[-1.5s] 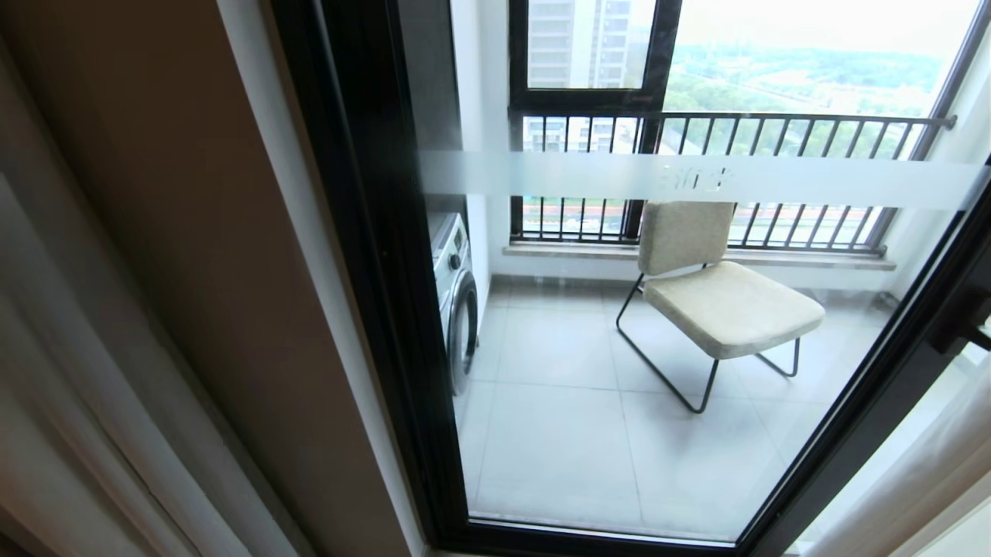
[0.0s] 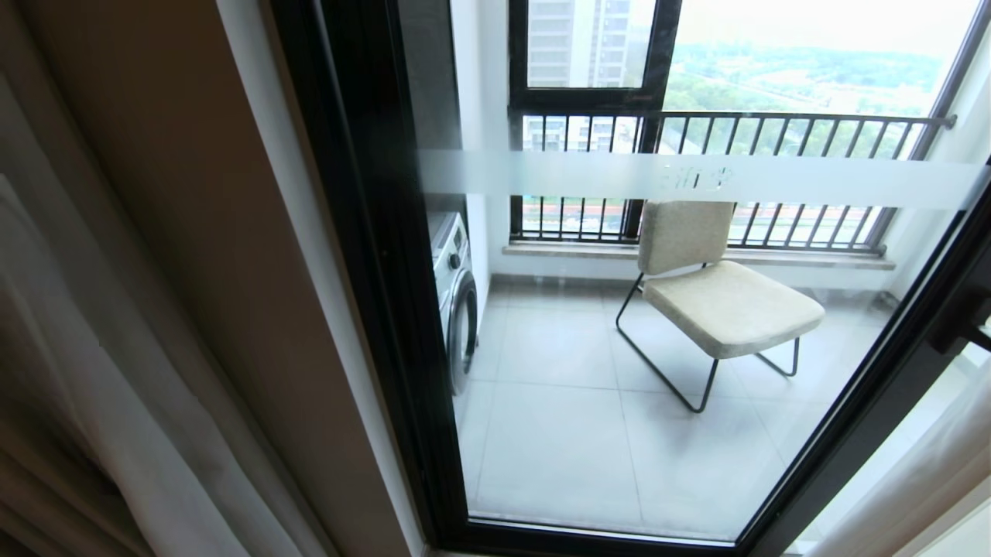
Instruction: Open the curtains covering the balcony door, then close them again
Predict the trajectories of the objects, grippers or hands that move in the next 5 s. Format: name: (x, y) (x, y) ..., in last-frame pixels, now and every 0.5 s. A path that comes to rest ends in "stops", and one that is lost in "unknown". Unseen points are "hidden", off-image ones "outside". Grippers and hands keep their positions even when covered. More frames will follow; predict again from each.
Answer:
robot's left gripper: outside outside outside outside outside outside outside (1, 468) outside outside outside

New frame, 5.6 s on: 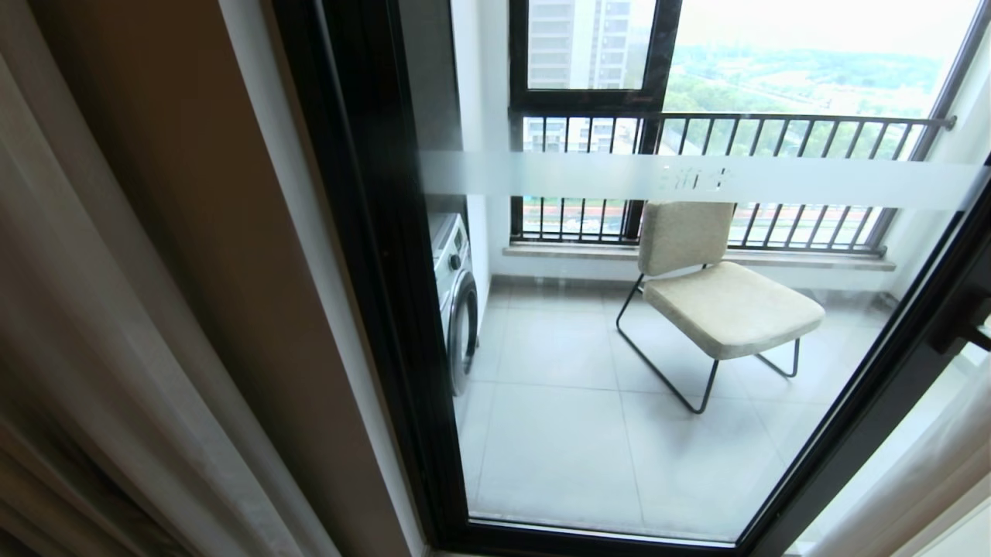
sheer white curtain: (102, 364) (102, 364) (102, 364) (101, 366) (86, 403) (72, 440) (51, 485) (17, 532) hidden hidden hidden
sheer white curtain: (932, 492) (932, 492) (932, 492) (931, 489) (916, 444) (902, 398) (875, 344) (810, 296) (783, 285) stops

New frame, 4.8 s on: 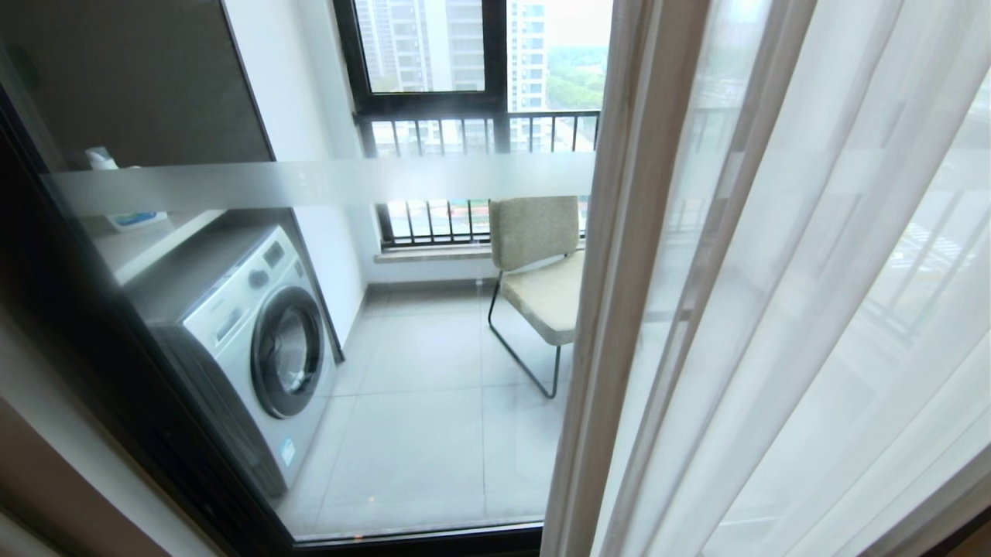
robot's right gripper: outside outside outside outside (865, 212) (715, 168) (634, 159) (605, 146) (594, 126) (598, 126) (614, 111)

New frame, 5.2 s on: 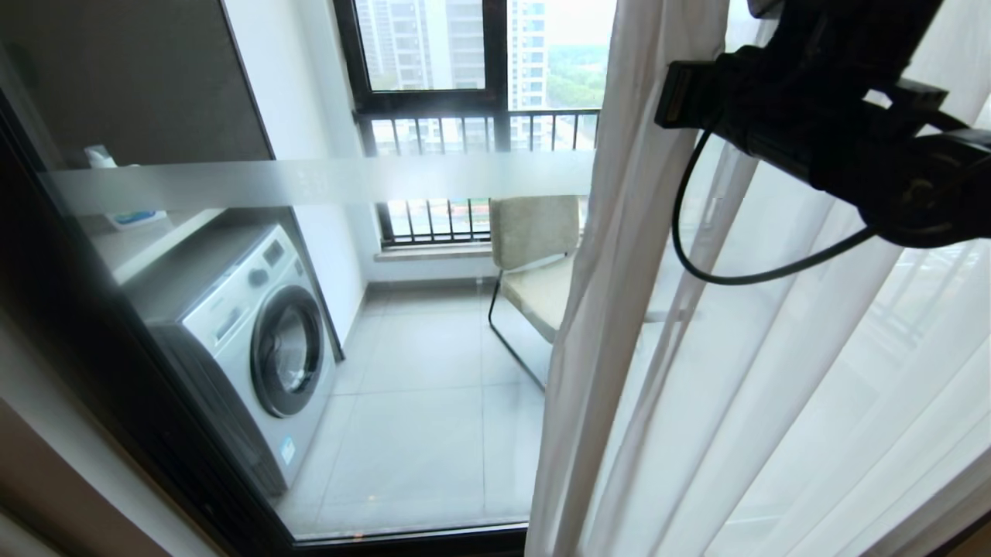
sheer white curtain: (774, 286) (809, 302) (815, 288) (817, 285) (814, 285) (804, 285) stops
robot's right gripper: (641, 104) (735, 102) (760, 92) (766, 96) (769, 100) (769, 106) stops

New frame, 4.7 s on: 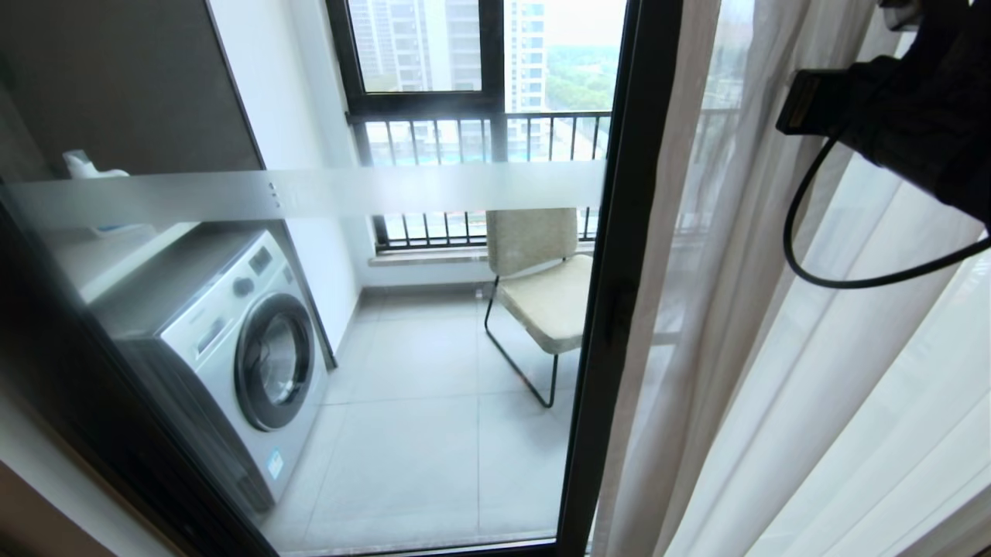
sheer white curtain: (810, 286) (800, 285) (801, 286) (811, 289) (826, 296) (843, 307) (857, 317) (863, 316) stops
robot's right gripper: (770, 113) (772, 112) (784, 113) (809, 112) (845, 124) (883, 140) (906, 141) (915, 146) (921, 146) (924, 147) (941, 142)

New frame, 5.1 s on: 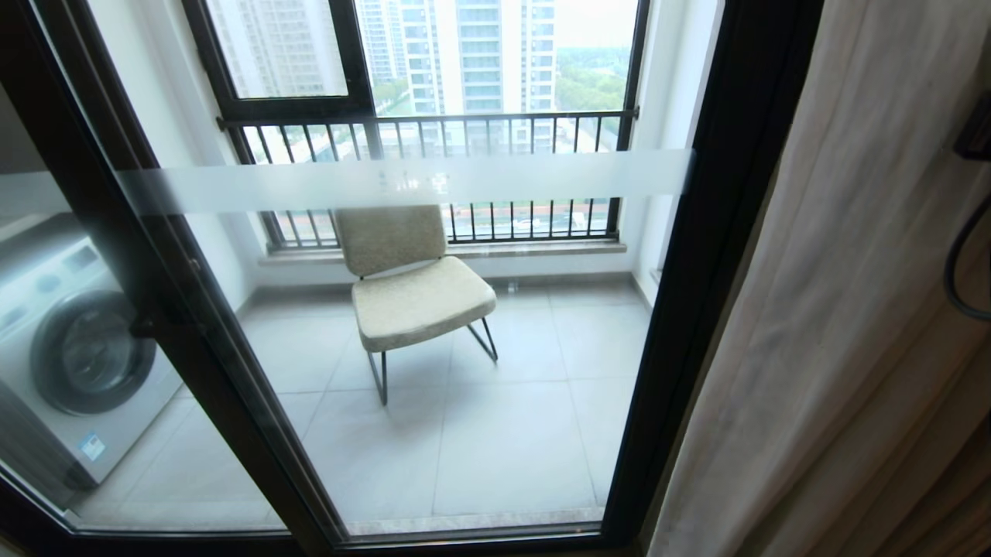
sheer white curtain: (866, 313) (889, 337) (912, 379) (920, 434) (915, 404) (890, 350) (864, 321) (868, 334) (876, 337) (883, 338) (886, 339)
robot's right gripper: (953, 141) outside outside outside outside (964, 105) (917, 91) (927, 89) (976, 131) outside outside

